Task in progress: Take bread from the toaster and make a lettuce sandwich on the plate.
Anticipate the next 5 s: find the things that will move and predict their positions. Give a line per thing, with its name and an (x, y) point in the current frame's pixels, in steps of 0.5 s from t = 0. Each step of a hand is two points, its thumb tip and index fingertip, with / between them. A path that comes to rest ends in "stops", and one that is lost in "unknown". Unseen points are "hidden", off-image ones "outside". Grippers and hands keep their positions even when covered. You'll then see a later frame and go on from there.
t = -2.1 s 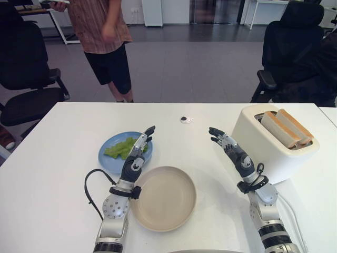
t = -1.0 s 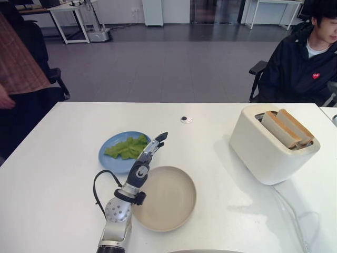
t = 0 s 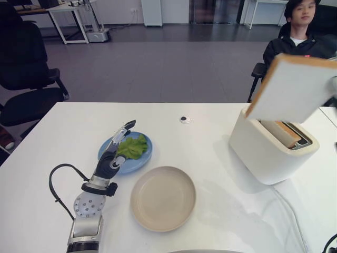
slice of bread: (293, 90) (163, 186) (165, 197) (165, 197) (166, 197) (166, 198) (169, 196) stops
slice of bread: (277, 135) (277, 135) (277, 135) (277, 135) (277, 135) (277, 135) (277, 135) (277, 135) (281, 127) (249, 136) (190, 167)
green lettuce leaf: (128, 148) (128, 148) (128, 148) (128, 150) (148, 168) (168, 187) (174, 190) stops
left robot hand: (114, 166)/(135, 121) (126, 150)/(116, 124) (128, 159)/(116, 139) (114, 159)/(112, 148) (131, 176)/(132, 164) (148, 194)/(151, 181) (149, 199)/(153, 173) (150, 188)/(159, 151) (151, 186)/(161, 147) (146, 194)/(158, 149) (147, 218)/(162, 166)
right robot hand: (333, 82)/(329, 87) (168, 170)/(167, 159) (179, 162)/(173, 154) (177, 167)/(170, 155) (182, 161)/(175, 149) (188, 155)/(180, 143) (195, 153)/(185, 138) (266, 142)/(266, 110) (287, 132)/(294, 109) (258, 133)/(260, 120) (197, 153)/(187, 143)

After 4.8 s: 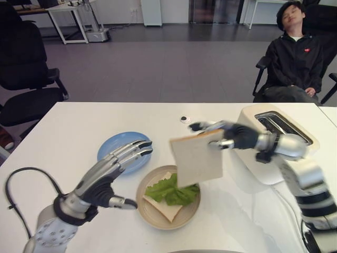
slice of bread: (170, 196) (170, 196) (171, 195) (170, 192) (170, 192) (170, 192) (176, 193) (181, 187) (185, 180) (188, 164) (191, 147)
slice of bread: (197, 158) (179, 181) (182, 181) (186, 172) (171, 177) (176, 183) (179, 184) (184, 180) (189, 176) (191, 161) (193, 144)
green lettuce leaf: (174, 190) (175, 190) (176, 189) (173, 188) (174, 188) (174, 188) (179, 186) (185, 182) (192, 177) (194, 162) (197, 145)
beige plate: (168, 197) (168, 197) (170, 197) (170, 196) (170, 196) (170, 196) (175, 195) (180, 189) (186, 181) (189, 166) (191, 148)
left robot hand: (137, 206)/(152, 151) (161, 236)/(176, 188) (163, 235)/(175, 188) (146, 236)/(166, 172) (146, 233)/(162, 173) (168, 252)/(184, 202) (171, 248)/(183, 203) (165, 231)/(174, 201) (158, 213)/(163, 198) (153, 196)/(165, 176) (147, 181)/(171, 149)
right robot hand: (210, 144)/(200, 132) (177, 166)/(166, 160) (172, 171)/(164, 162) (181, 155)/(176, 147) (167, 161)/(170, 154) (171, 169)/(172, 159) (172, 160)/(173, 154) (189, 181)/(187, 173) (210, 208)/(205, 197) (225, 195)/(211, 176) (239, 172)/(214, 144)

